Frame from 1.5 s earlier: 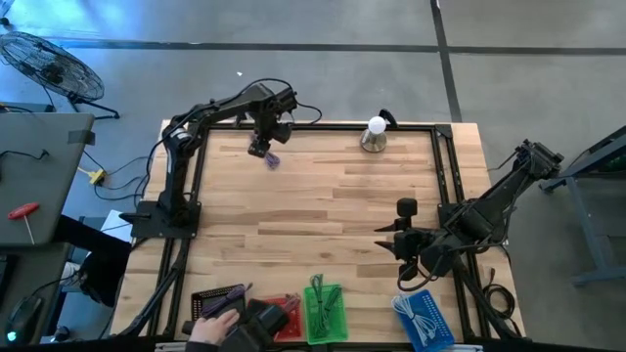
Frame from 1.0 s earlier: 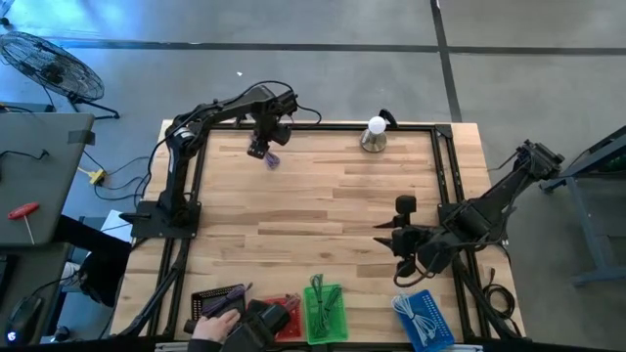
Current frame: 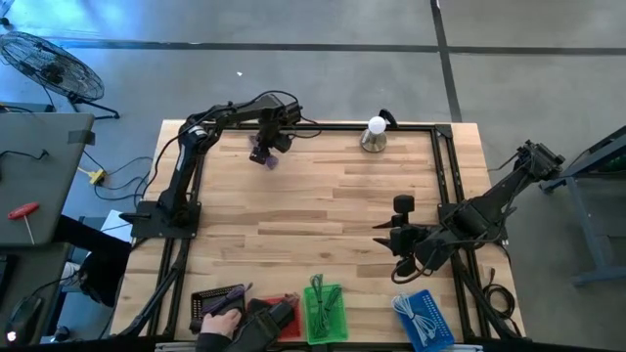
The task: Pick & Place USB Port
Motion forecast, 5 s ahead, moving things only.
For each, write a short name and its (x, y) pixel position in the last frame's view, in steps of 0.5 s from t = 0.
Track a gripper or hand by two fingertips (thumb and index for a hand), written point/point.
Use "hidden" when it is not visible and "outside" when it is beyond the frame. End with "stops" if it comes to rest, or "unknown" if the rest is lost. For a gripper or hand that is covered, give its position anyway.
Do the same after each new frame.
purple coiled USB cable: (262, 153) (261, 152) (261, 152) (260, 152) (260, 152) (260, 152) (260, 152) (261, 153) (259, 155) (262, 155) (269, 175)
human hand: (208, 315)/(237, 310) (208, 318)/(235, 315) (208, 321)/(233, 319) (207, 324)/(231, 322) (208, 325)/(232, 320) (208, 326)/(232, 317) (211, 326)/(236, 315) (214, 328)/(237, 319) (213, 328)/(235, 323) outside outside
robot's left gripper: (263, 149)/(259, 158) (259, 151)/(259, 151) (258, 150)/(258, 150) (258, 151)/(258, 151) (257, 150)/(257, 150) (259, 151)/(258, 155) (263, 148)/(262, 154) (267, 153)/(265, 159) (263, 155)/(262, 155) (259, 148)/(259, 149) (278, 165)/(278, 165)

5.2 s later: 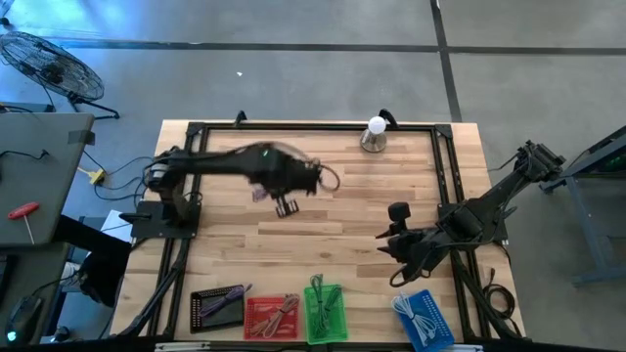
purple coiled USB cable: (273, 189) hidden hidden hidden hidden (233, 300) (234, 300) hidden hidden (230, 300) (230, 300)
robot's left gripper: (280, 182)/(280, 182) (265, 256)/(265, 256) (226, 299)/(226, 299) (225, 308)/(225, 308) (228, 304)/(228, 305) (227, 304)/(230, 309) (231, 295)/(236, 302) (267, 242)/(267, 242) (295, 185)/(295, 185) (315, 168)/(315, 168) (290, 196)/(290, 196)
robot's right gripper: (378, 247)/(376, 238) (380, 253)/(377, 244) (379, 268)/(376, 259) (378, 272)/(375, 263) (379, 276)/(375, 267) (380, 278)/(376, 268) (380, 297)/(374, 287) (379, 264)/(379, 263) (417, 184)/(417, 184) (423, 167)/(423, 167) (402, 190)/(402, 190)

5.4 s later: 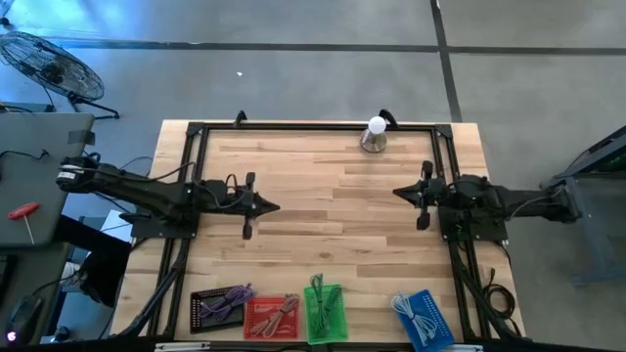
robot's left gripper: (280, 207)/(280, 207) (278, 215)/(278, 215) (278, 216)/(278, 216) (279, 217)/(279, 217) (265, 218)/(265, 218) (244, 232)/(244, 232) (231, 244)/(231, 244) (232, 240)/(232, 240) (240, 224)/(240, 224) (243, 209)/(243, 209) (243, 209)/(243, 209)

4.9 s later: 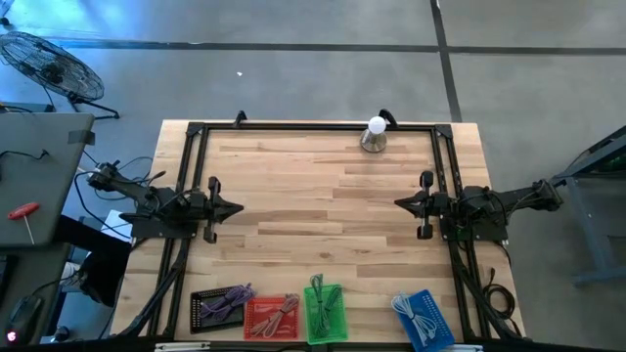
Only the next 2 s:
robot's left gripper: (243, 209)/(243, 209) (245, 194)/(245, 194) (245, 188)/(245, 188) stops

